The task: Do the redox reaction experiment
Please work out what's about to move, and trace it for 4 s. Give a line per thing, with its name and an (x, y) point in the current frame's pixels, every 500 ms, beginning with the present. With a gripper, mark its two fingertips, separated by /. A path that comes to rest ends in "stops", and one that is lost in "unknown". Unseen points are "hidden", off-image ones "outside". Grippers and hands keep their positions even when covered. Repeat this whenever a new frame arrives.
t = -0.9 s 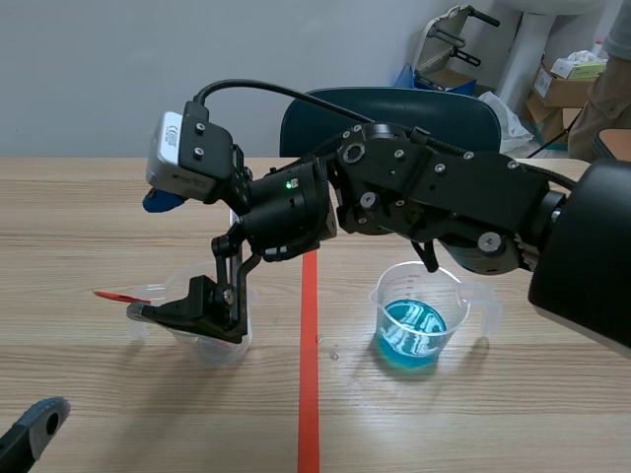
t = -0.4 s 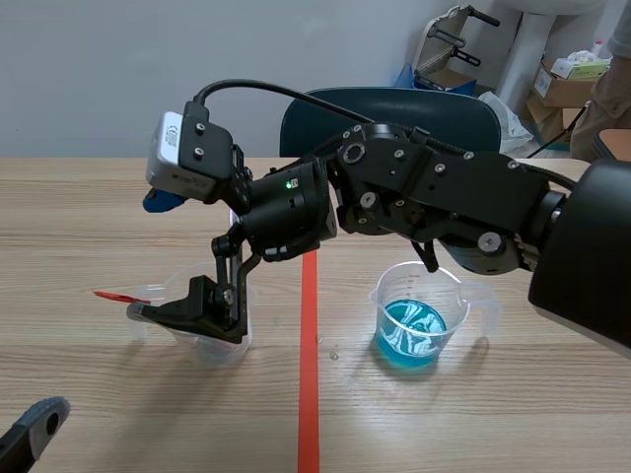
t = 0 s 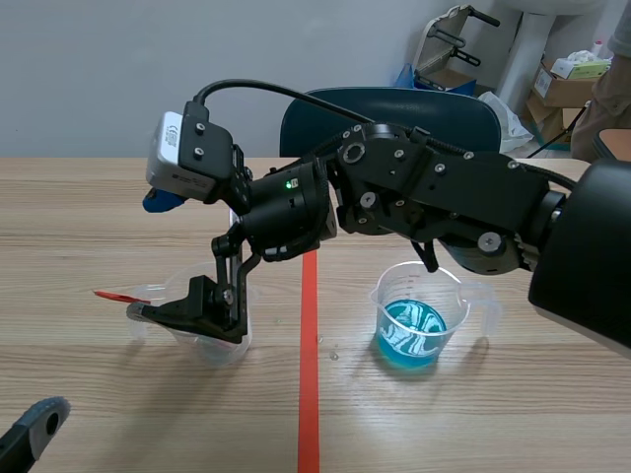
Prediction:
robot's left gripper: outside/(56, 411) outside/(56, 411) outside/(56, 411) outside/(56, 411) outside/(56, 411) outside/(56, 411) outside/(8, 356) outside/(23, 267) (4, 134)/(128, 250)
robot's right gripper: (138, 290)/(155, 195) (138, 290)/(155, 195) (138, 290)/(155, 195) (138, 290)/(155, 195) (185, 294)/(212, 201) (319, 257)/(367, 165) (424, 254)/(493, 166) (455, 291)/(540, 214) (454, 286)/(539, 209)

